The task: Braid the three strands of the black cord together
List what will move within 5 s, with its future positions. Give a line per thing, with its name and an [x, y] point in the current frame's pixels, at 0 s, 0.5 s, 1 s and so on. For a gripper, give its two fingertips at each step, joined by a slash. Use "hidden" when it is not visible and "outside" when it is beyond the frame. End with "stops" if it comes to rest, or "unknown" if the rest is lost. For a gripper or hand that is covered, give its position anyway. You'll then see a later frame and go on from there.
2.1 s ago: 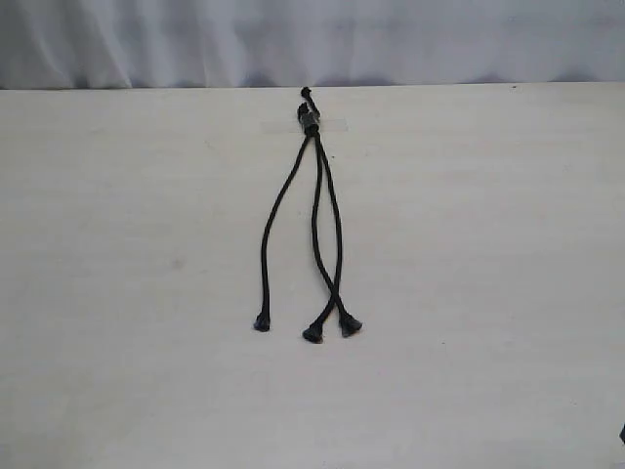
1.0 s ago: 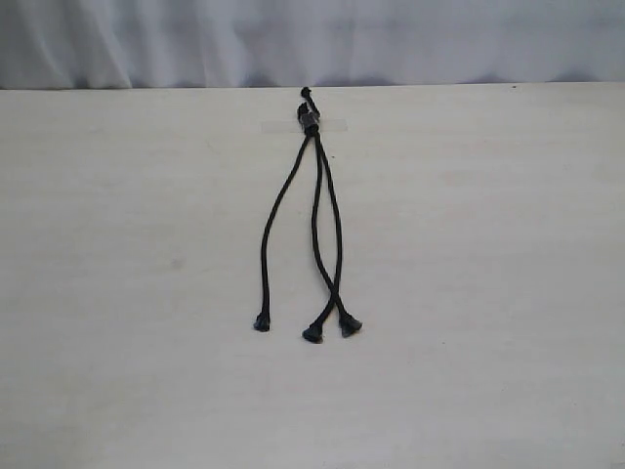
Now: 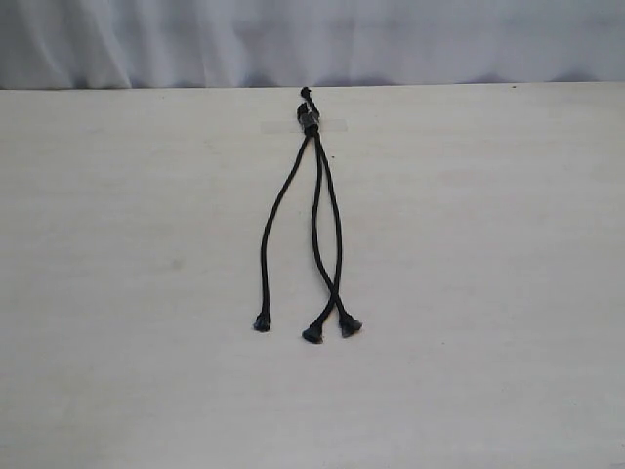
black three-strand cord: [309, 223] [309, 223] [309, 223] [309, 223] [309, 223] [309, 223] [306, 218] [293, 210] [287, 214] stops
robot's left gripper: outside outside [57, 198]/[57, 198] [246, 215]/[246, 215] [318, 210]/[318, 210] [312, 249]/[340, 255] [341, 265]/[343, 266] [244, 184]/[247, 184] [192, 189]/[224, 196] [91, 156]/[130, 157] [79, 189]/[118, 191]
robot's right gripper: outside [607, 244]/[612, 244] [450, 239]/[454, 239] [399, 247]/[402, 247] [463, 242]/[466, 242] [463, 242]/[466, 242] [463, 242]/[466, 242] [448, 243]/[451, 245] [292, 247]/[295, 247] [235, 275]/[267, 262] [270, 285]/[274, 283]

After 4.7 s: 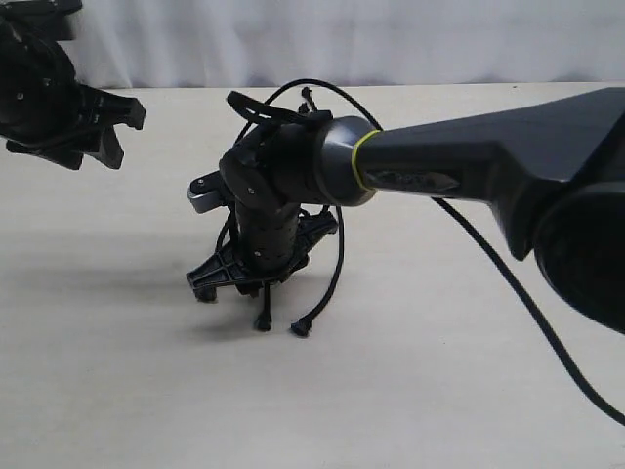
black three-strand cord: [288, 218] [290, 218] [291, 218] [292, 217] [296, 215] [305, 214] [309, 213] [308, 202] [287, 195] [288, 203] [298, 207]
robot's left gripper: [81, 164]/[120, 164] [87, 201]/[124, 203] [129, 194]/[137, 195] [122, 195]/[129, 195] [124, 195]/[132, 196] [240, 244]/[243, 245] [320, 300]/[352, 315] [314, 264]/[315, 265] [220, 170]/[221, 171] [214, 229]/[215, 230] [266, 270]/[268, 270]
robot's right gripper: [251, 289]/[280, 276] [290, 234]/[294, 233] [316, 243]/[327, 240] [265, 298]/[292, 287] [332, 228]/[336, 227] [404, 243]/[416, 242] [419, 185]/[453, 190] [418, 186]/[452, 191] [407, 185]/[438, 193] [358, 197]/[389, 202] [353, 187]/[385, 192]

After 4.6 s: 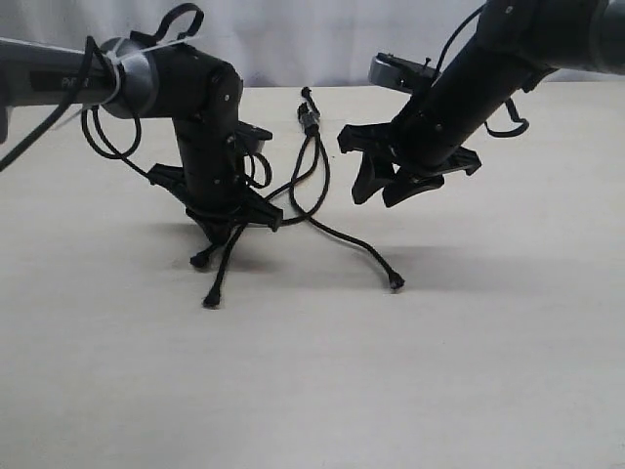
black three-strand cord: [290, 205] [300, 207] [310, 209] [319, 211] [319, 211] [320, 206] [323, 190] [323, 199] [320, 207] [320, 211] [323, 214]
robot's left gripper: [222, 243]/[223, 243] [280, 277]/[282, 277] [243, 226]/[271, 236] [163, 154]/[197, 162] [135, 85]/[173, 94] [137, 85]/[175, 93] [159, 92]/[197, 95] [158, 88]/[195, 92] [164, 200]/[198, 205] [215, 267]/[241, 268] [267, 311]/[267, 311]
robot's right gripper: [354, 197]/[386, 202] [355, 187]/[386, 191] [357, 191]/[397, 195] [304, 243]/[344, 226] [280, 302]/[317, 280] [324, 275]/[327, 272] [372, 197]/[375, 194] [382, 232]/[385, 230] [368, 287]/[371, 285] [364, 291]/[367, 290] [362, 297]/[365, 296]

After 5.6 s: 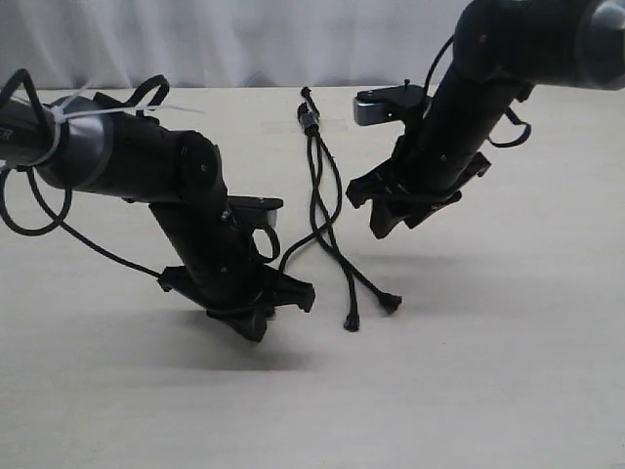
robot's left gripper: [263, 338]/[263, 338] [159, 274]/[159, 274] [61, 272]/[61, 272] outside outside outside outside outside outside stops
robot's right gripper: [372, 235]/[405, 226] [488, 264]/[513, 262] [587, 236]/[591, 236] outside outside outside outside stops

